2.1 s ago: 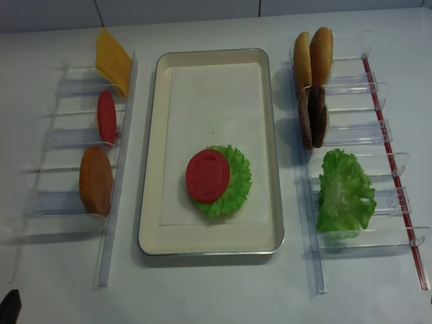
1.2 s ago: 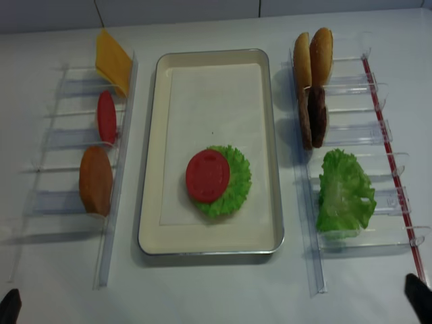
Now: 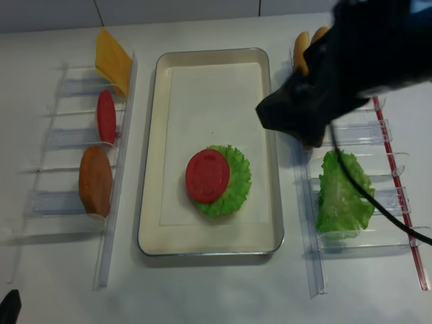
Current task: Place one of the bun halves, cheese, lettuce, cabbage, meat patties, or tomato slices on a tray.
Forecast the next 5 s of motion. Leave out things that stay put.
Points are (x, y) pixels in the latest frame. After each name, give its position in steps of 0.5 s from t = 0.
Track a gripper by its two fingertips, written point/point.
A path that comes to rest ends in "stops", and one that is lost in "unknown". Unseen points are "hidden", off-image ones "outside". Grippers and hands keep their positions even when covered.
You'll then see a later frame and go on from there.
brown meat patty: (305, 118) (305, 118) (305, 118) (305, 118) (306, 118) (308, 118) (308, 112) (302, 85) (285, 120) (258, 121) (232, 122)
right gripper: (265, 123)/(316, 140) (274, 99)/(316, 88) (274, 102)/(314, 92) (282, 106)/(315, 99) (289, 109)/(315, 105) (300, 114)/(315, 115) (302, 107)/(314, 108) (297, 75)/(308, 76) (282, 106)/(294, 109) (262, 107)/(270, 112) (242, 109)/(246, 116)

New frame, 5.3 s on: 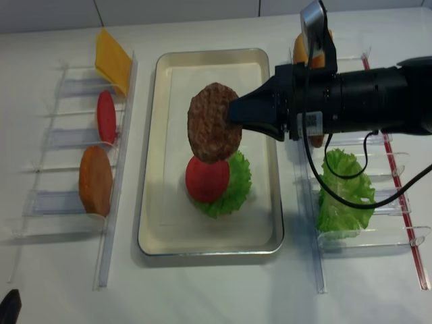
brown meat patty: (215, 123) (214, 124) (208, 158) (212, 163) (214, 169) (215, 172) (220, 174) (220, 173) (223, 172) (225, 171) (220, 175)
right gripper: (229, 110)/(231, 119) (227, 112)/(229, 120) (220, 144)/(222, 153) (224, 148)/(226, 157) (225, 155)/(227, 163) (226, 158)/(228, 166) (217, 151)/(233, 172) (216, 151)/(233, 171) (219, 162)/(235, 173) (222, 162)/(237, 167) (224, 166)/(238, 169)

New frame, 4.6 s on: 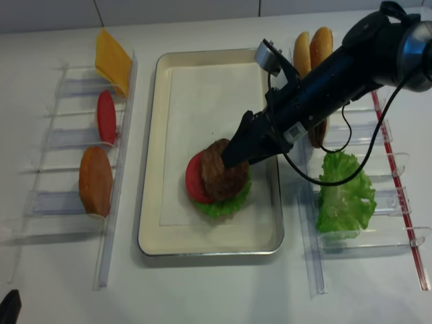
right gripper: (222, 159)/(238, 165) (226, 163)/(240, 166) (248, 133)/(262, 134) (299, 70)/(318, 70) (356, 39)/(392, 45) (404, 166)/(431, 179) (423, 259)/(431, 261) (425, 276)/(431, 278) (426, 279)/(431, 282) (428, 283)/(431, 285) (429, 285)/(431, 288)

